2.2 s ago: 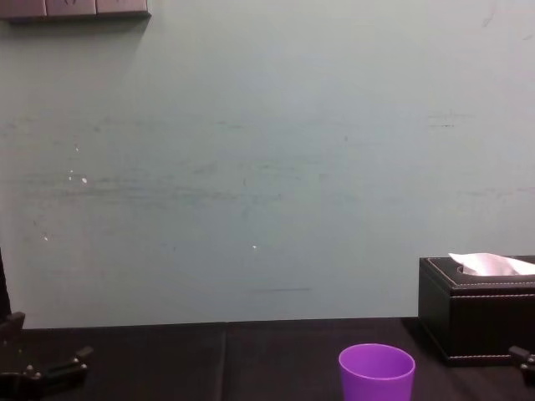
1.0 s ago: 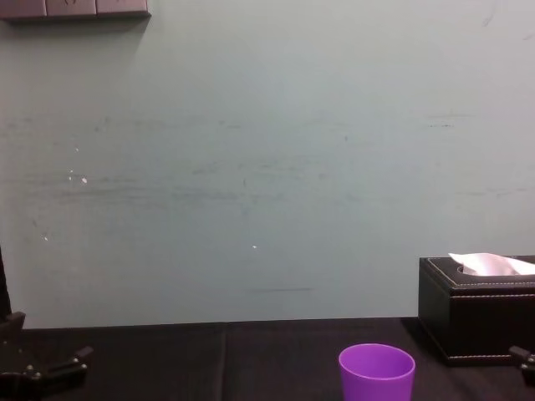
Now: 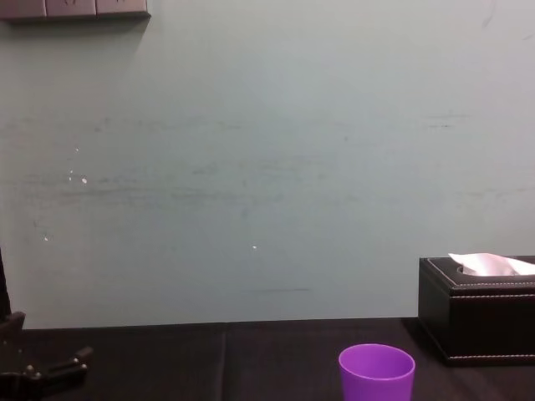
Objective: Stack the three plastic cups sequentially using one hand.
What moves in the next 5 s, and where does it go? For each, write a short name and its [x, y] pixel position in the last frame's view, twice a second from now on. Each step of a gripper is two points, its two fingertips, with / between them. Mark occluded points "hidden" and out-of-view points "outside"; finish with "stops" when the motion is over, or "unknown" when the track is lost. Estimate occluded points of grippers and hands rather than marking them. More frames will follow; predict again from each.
yellow-green plastic cup: hidden hidden hidden hidden hidden hidden hidden hidden hidden [519, 371] [487, 332]

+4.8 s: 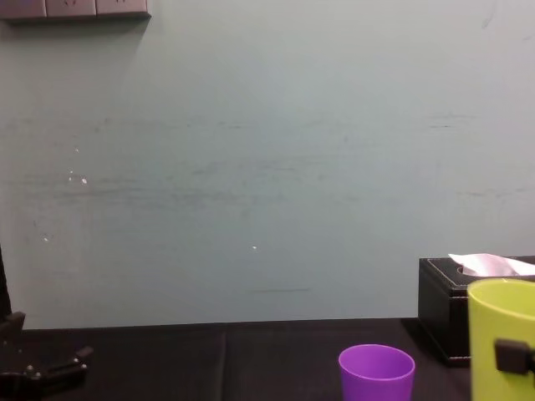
yellow-green plastic cup: [511, 348] [452, 307] [406, 306] [385, 310] [380, 326] [379, 352] [377, 380] [377, 385] stops
right gripper: [499, 354]/[533, 323] [429, 306]/[470, 280] [382, 305]/[422, 279] [361, 310]/[402, 283] [357, 326]/[397, 299] [355, 335]/[398, 303] [355, 341]/[399, 303] [362, 344]/[406, 303] [401, 350]/[440, 304] [465, 374]/[511, 327] outside

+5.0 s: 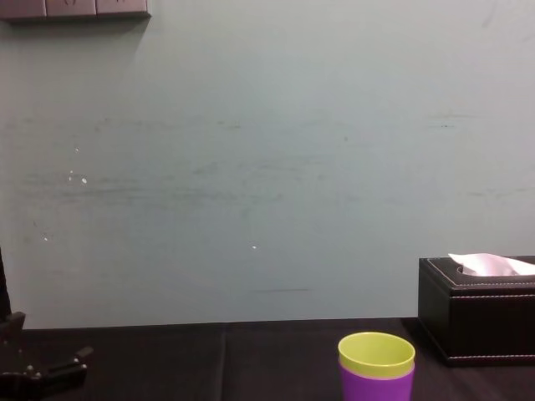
blue plastic cup: hidden hidden hidden hidden hidden hidden hidden [413, 388] [425, 298] [408, 284] [398, 296]
right gripper: outside outside outside outside outside outside outside [396, 398]/[431, 358] [405, 292]/[443, 265] [390, 279]/[426, 254] [380, 291]/[417, 266]

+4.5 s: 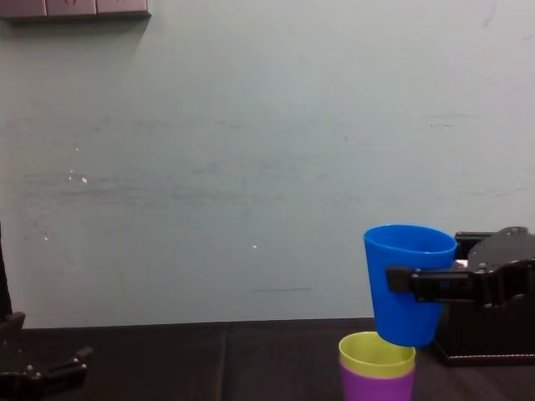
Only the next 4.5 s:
blue plastic cup: [408, 284] [398, 296] [389, 309] [380, 321] [380, 324] [378, 349] [377, 374] stops
right gripper: [390, 279]/[426, 254] [380, 291]/[417, 266] [370, 304]/[407, 277] [360, 316]/[398, 289] [360, 321]/[398, 293] [358, 323]/[398, 289] [368, 325]/[408, 285] [421, 330]/[457, 288] [475, 334]/[506, 291] [507, 337]/[533, 292]

